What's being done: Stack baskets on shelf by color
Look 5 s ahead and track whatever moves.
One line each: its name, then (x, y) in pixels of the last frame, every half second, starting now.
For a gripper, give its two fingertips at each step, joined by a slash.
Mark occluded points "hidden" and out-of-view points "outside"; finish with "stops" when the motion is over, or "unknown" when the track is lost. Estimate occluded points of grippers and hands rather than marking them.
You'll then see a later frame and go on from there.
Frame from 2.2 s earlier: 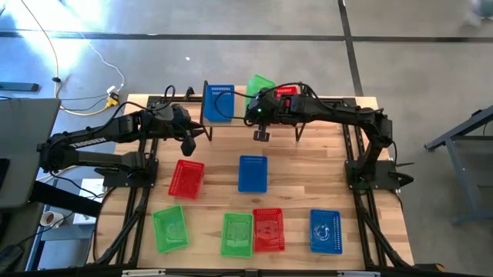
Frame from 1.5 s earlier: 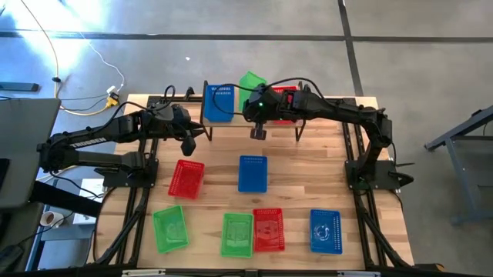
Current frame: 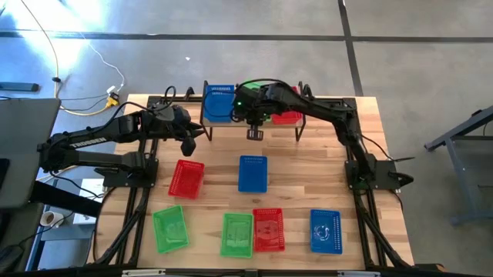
robot's left gripper: (202, 127)/(204, 131) (202, 128)/(204, 131) (202, 128)/(204, 131) (202, 128)/(204, 131) (202, 128)/(204, 131) (202, 128)/(204, 131) (202, 128)/(204, 131) (201, 130)/(203, 133) (197, 136)/(200, 141) (198, 153)/(198, 160) (222, 162)/(221, 170)
robot's right gripper: (250, 120)/(250, 120) (249, 120)/(249, 120) (249, 121)/(249, 121) (248, 120)/(248, 120) (247, 120)/(248, 116) (248, 118)/(248, 114) (251, 118)/(251, 113) (257, 124)/(258, 120) (267, 126)/(268, 121) (272, 125)/(273, 120) (276, 113)/(278, 109)

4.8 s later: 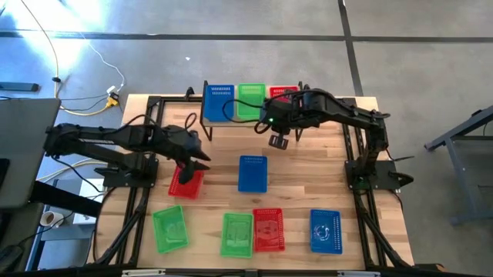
blue plastic basket: (253, 174) (253, 174) (253, 174) (252, 174) (252, 174) (251, 174) (251, 173) (247, 167) (234, 148) (218, 113) (212, 89)
robot's left gripper: (211, 161)/(210, 169) (236, 168)/(235, 176) (247, 184)/(246, 192) (249, 189)/(248, 197) (248, 187)/(247, 195) (248, 189)/(246, 196) (247, 192)/(247, 192) (244, 185)/(244, 186) (231, 171)/(231, 171) (217, 133)/(217, 133) (213, 106)/(213, 106)
robot's right gripper: (275, 122)/(277, 118) (277, 106)/(279, 102) (276, 107)/(279, 102) (273, 117)/(275, 113) (274, 136)/(276, 132) (273, 140)/(275, 135) (273, 139)/(276, 135) (282, 130)/(285, 126) (294, 129)/(297, 125) (296, 134)/(298, 131) (294, 136)/(297, 132)

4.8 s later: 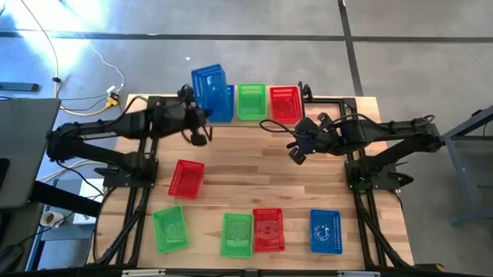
blue plastic basket: (210, 88) (215, 92) (219, 93) (219, 90) (219, 93) (220, 96) stops
robot's left gripper: (214, 111)/(214, 111) (216, 111)/(216, 111) (217, 113)/(217, 113) (215, 106)/(215, 106) (215, 111)/(215, 111) (217, 113)/(217, 113) (218, 113)/(217, 114) (217, 112)/(217, 117) (217, 104)/(217, 111) (214, 105)/(214, 112) (212, 126)/(211, 133)
robot's right gripper: (294, 136)/(297, 132) (294, 136)/(297, 132) (294, 136)/(297, 132) (294, 136)/(297, 132) (294, 137)/(297, 133) (294, 137)/(296, 134) (294, 137)/(296, 134) (294, 138)/(296, 135) (294, 138)/(296, 135) (293, 142)/(295, 139) (281, 168)/(283, 164)

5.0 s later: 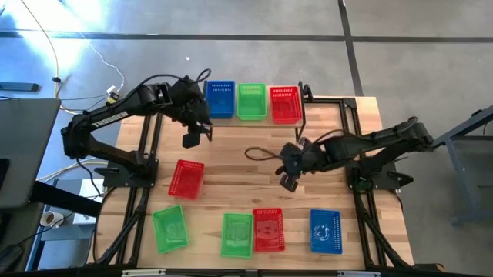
red plastic basket: (269, 229) (269, 229) (269, 229) (269, 229) (269, 229) (269, 229) (271, 229) (277, 216) (283, 176) (286, 128) (288, 98)
robot's left gripper: (212, 126)/(211, 133) (212, 136)/(212, 143) (213, 141)/(213, 148) (213, 144)/(212, 152) stops
robot's right gripper: (281, 168)/(283, 164) (283, 198)/(286, 195) (284, 214)/(288, 213) (281, 221)/(285, 219) (281, 221)/(284, 220) (282, 224)/(285, 223) (281, 226)/(281, 226) (287, 211)/(287, 211) (294, 167)/(294, 167) (299, 116)/(299, 116) (298, 85)/(298, 85)

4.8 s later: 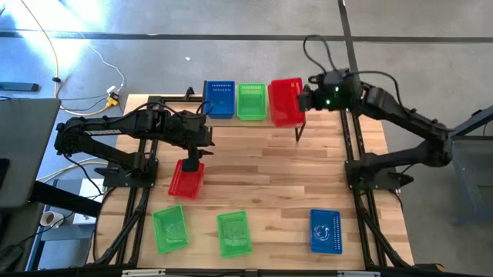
red plastic basket: (287, 102) (288, 93) (289, 83) (288, 90) (288, 99) (287, 101) stops
robot's left gripper: (214, 146)/(213, 153) (214, 146)/(213, 153) (215, 146)/(214, 153) (215, 144)/(214, 152) (215, 142)/(214, 149) (215, 142)/(214, 149) (215, 142)/(214, 149) (215, 142)/(214, 149) (214, 142)/(214, 150) (206, 152)/(206, 159) (210, 170)/(210, 177)
robot's right gripper: (297, 97)/(297, 97) (305, 73)/(305, 73) (301, 77)/(301, 77) (299, 92)/(299, 92) (299, 96)/(299, 96) (296, 99)/(296, 99) (295, 98)/(298, 98) (296, 89)/(300, 90) (299, 95)/(303, 93) (292, 111)/(295, 108) (289, 118)/(292, 115)

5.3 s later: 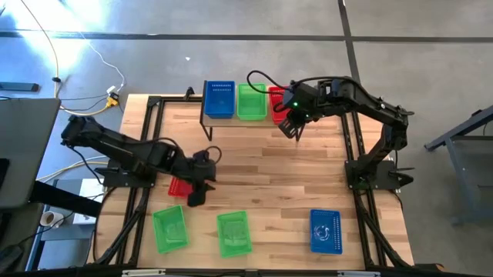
green plastic basket: (234, 234) (234, 234) (234, 234) (234, 234) (234, 234) (234, 234) (236, 224) (240, 200) (243, 175) (237, 163) (231, 151)
robot's left gripper: (216, 182)/(215, 189) (225, 199)/(225, 206) (228, 206)/(227, 213) (226, 209)/(226, 216) (226, 210)/(226, 217) (226, 213)/(225, 220) (226, 216)/(226, 216) (231, 201)/(231, 202) (232, 159)/(232, 159) (219, 136)/(219, 136) (211, 129)/(211, 129)
robot's right gripper: (289, 116)/(292, 113) (289, 115)/(292, 112) (289, 115)/(292, 112) (289, 115)/(292, 111) (289, 115)/(292, 111) (289, 115)/(292, 112) (289, 116)/(292, 112) (288, 122)/(291, 118) (284, 128)/(287, 124) (268, 128)/(271, 124) (249, 134)/(252, 129)

